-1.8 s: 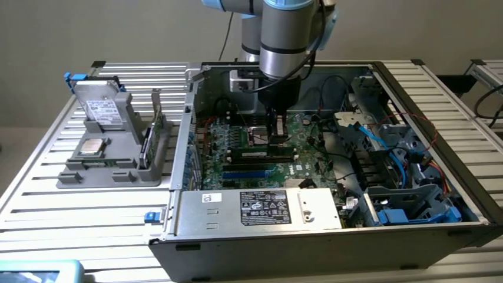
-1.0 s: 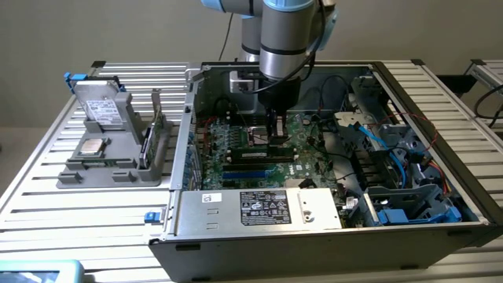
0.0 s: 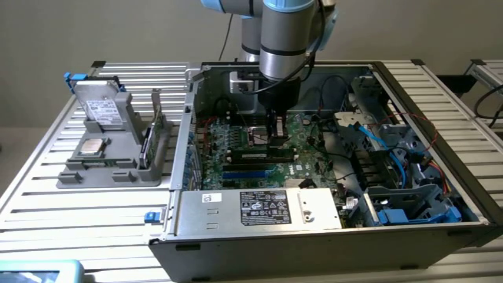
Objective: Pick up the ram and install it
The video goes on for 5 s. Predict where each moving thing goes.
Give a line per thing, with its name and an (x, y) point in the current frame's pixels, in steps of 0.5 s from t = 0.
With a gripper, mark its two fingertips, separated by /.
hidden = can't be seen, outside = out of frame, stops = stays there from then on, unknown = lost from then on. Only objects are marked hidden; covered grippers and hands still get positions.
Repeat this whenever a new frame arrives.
gripper: (271, 151)/(272, 153) (271, 150)/(272, 154) (271, 150)/(272, 154) (271, 149)/(272, 155) (272, 146)/(273, 154) (276, 142)/(277, 150) (280, 141)/(281, 149) stops

